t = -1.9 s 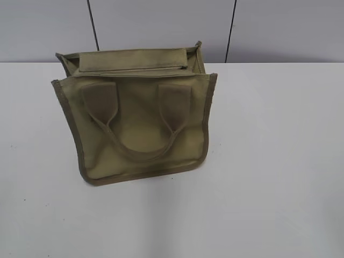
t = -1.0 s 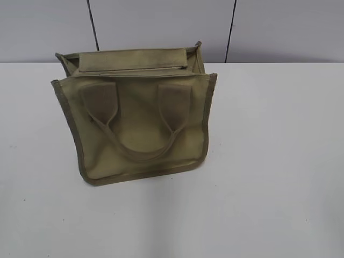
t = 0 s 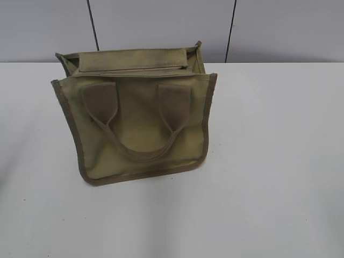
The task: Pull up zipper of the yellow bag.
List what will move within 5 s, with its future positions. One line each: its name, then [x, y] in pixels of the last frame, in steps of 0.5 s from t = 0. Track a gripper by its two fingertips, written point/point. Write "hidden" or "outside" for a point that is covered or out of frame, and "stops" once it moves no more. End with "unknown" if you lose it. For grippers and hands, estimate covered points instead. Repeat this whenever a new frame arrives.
metal zipper pull: hidden hidden hidden hidden hidden [48, 76] [56, 69] [56, 66] [56, 64] stops
robot's left gripper: outside [21, 108]/[40, 116] [69, 118]/[80, 125] [85, 115]/[92, 119] [87, 113]/[87, 113] [58, 83]/[58, 83] [48, 74]/[49, 75] [46, 53]/[46, 53] [47, 54]/[48, 54] [46, 48]/[46, 48] [43, 43]/[44, 43]
robot's right gripper: outside outside outside outside outside outside outside outside [198, 50]/[231, 51] [54, 48]/[83, 49] [50, 65]/[69, 66]

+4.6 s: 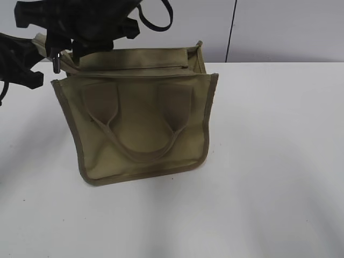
metal zipper pull: [56, 62] [56, 63] [56, 63] [56, 63] [77, 62] [128, 61] [182, 60] [181, 63] [177, 67] stops
robot's left gripper: [46, 48]/[46, 49] [44, 43]/[44, 43] [43, 39]/[43, 39] [39, 38]/[39, 38] [37, 41]/[38, 42] [32, 54]/[32, 54] [29, 57]/[30, 57] [29, 60]/[30, 61] [9, 127]/[36, 133] outside/[2, 131] outside
robot's right gripper: [49, 51]/[73, 52] [48, 61]/[66, 63] [47, 62]/[63, 65] [55, 64]/[55, 64] [74, 52]/[74, 52] [129, 68]/[129, 68] [187, 64]/[188, 64] [193, 56]/[196, 55] [186, 36]/[215, 28] [263, 71]/[296, 55] outside

